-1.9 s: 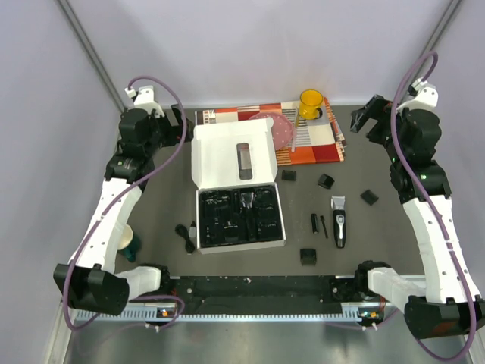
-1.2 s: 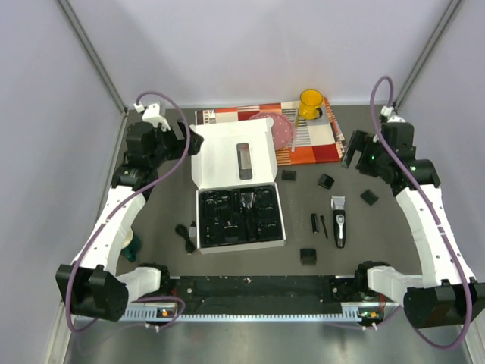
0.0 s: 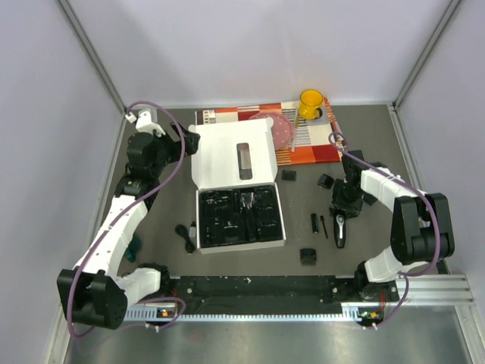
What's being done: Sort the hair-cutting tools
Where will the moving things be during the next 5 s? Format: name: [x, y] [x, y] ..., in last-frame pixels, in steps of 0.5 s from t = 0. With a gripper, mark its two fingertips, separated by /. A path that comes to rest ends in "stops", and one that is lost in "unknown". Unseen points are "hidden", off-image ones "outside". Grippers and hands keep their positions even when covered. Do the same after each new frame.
black and silver hair clipper: [339, 221] [332, 210] [287, 189] [264, 198] [254, 207] [249, 213] stops
robot's left gripper: [176, 143]/[197, 135] [174, 152]/[196, 144] [174, 162]/[196, 154] [171, 175]/[193, 165] [171, 181]/[192, 171] [171, 183]/[193, 173] [171, 184]/[193, 174] [170, 184]/[192, 174] [170, 186]/[192, 175] [187, 210]/[207, 201] [196, 227]/[214, 218]
robot's right gripper: [332, 214]/[344, 218] [330, 204]/[341, 207] [278, 170]/[289, 170] [256, 188]/[267, 189] [246, 183]/[257, 184] [242, 200]/[253, 201] [244, 207]/[255, 207] [238, 205]/[252, 205] [243, 204]/[250, 203] [275, 194]/[288, 194] [309, 209]/[326, 210]

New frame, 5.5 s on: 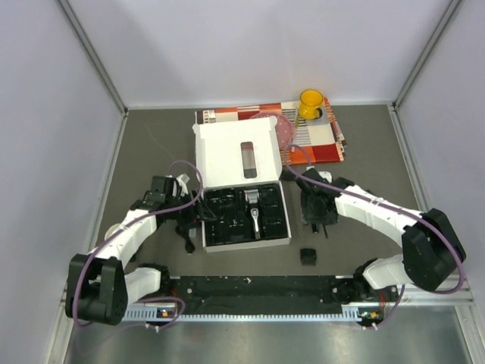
small black cylinder: [314, 223] [314, 223] [312, 221] [307, 212] hidden hidden hidden hidden hidden hidden hidden
robot's left gripper: [203, 224]/[215, 218] [198, 223]/[213, 216] [184, 210]/[206, 203] stops
robot's right gripper: [309, 222]/[325, 222] [307, 224]/[318, 224] [310, 220]/[314, 220] [303, 197]/[305, 198] [259, 185]/[261, 185] [243, 189]/[245, 189] [242, 194]/[244, 194] [240, 197]/[242, 196] [240, 198]/[243, 198] [234, 199]/[245, 198] [242, 199]/[244, 199]

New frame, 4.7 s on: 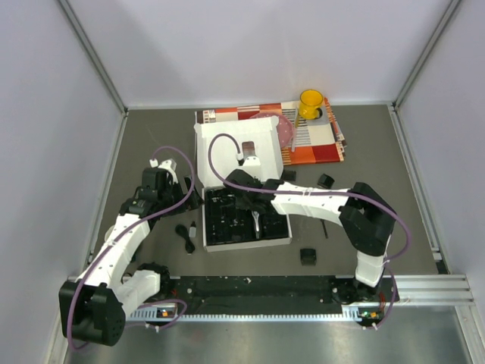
black comb guard: [308, 256] [308, 256] [308, 256] [308, 256] [308, 256] [308, 256] [308, 256] [308, 256] [311, 244] hidden hidden
robot's right gripper: [240, 199]/[245, 199] [242, 200]/[243, 200] [242, 202]/[243, 202] [249, 185]/[260, 184] [302, 225]/[323, 227] [304, 246]/[330, 247] [297, 254]/[321, 253] [301, 253]/[316, 252] [305, 241]/[318, 241] [272, 198]/[286, 198] [232, 209]/[245, 207]

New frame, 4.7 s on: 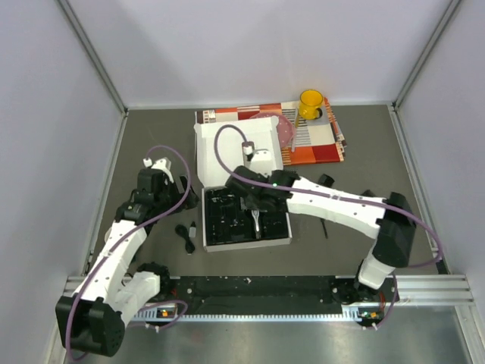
robot's left gripper: [176, 205]/[198, 199] [172, 212]/[195, 205] [166, 222]/[190, 213] [165, 223]/[190, 214] [165, 222]/[189, 213] [164, 221]/[189, 212] [164, 221]/[189, 212] [164, 221]/[189, 212] [164, 221]/[189, 212] [166, 221]/[191, 212] [179, 215]/[203, 209]
robot's right gripper: [249, 199]/[262, 198] [226, 216]/[239, 213] [229, 217]/[241, 215] [231, 222]/[243, 220] [230, 225]/[243, 223] [226, 227]/[244, 224] [229, 224]/[239, 223] [231, 227]/[235, 226] [231, 231]/[235, 230] [233, 219]/[246, 217] [237, 220]/[237, 219]

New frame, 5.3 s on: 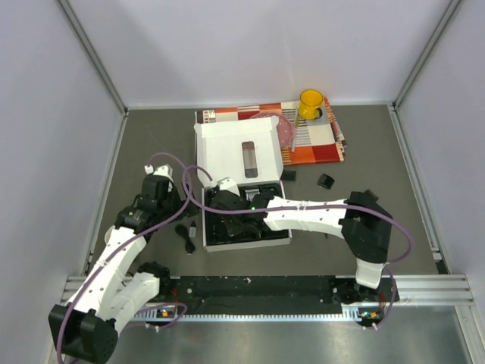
robot's left gripper: [175, 214]/[199, 207] [171, 215]/[196, 208] [173, 215]/[197, 207] [195, 225]/[215, 217] [207, 228]/[223, 222] [201, 223]/[219, 218] [193, 213]/[213, 209] [189, 213]/[211, 209] [188, 213]/[209, 209] [181, 215]/[204, 210] [175, 216]/[199, 210]
robot's right gripper: [231, 225]/[231, 225] [229, 225]/[229, 225] [232, 213]/[238, 211] [298, 207]/[315, 209] [317, 225]/[333, 226] [320, 226]/[329, 227] [323, 226]/[326, 226] [325, 226]/[325, 226] [325, 222]/[325, 222] [301, 200]/[301, 200] [240, 218]/[240, 218]

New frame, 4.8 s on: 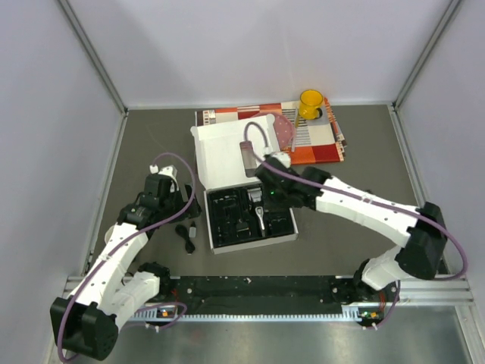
robot's left gripper: [177, 215]/[200, 210] [172, 216]/[195, 210] [171, 218]/[195, 211] [171, 218]/[195, 211] [171, 218]/[195, 211] [171, 218]/[195, 211] [171, 219]/[195, 211] [171, 218]/[195, 211] [171, 218]/[195, 211] [169, 219]/[193, 212] [174, 229]/[196, 219]
robot's right gripper: [265, 206]/[265, 206] [231, 228]/[231, 228] [228, 230]/[228, 230] [230, 229]/[230, 229] [226, 230]/[231, 229] [228, 227]/[230, 227] [228, 226]/[228, 226] [227, 227]/[227, 227] [227, 227]/[227, 227] [219, 216]/[220, 215] [243, 205]/[251, 204]

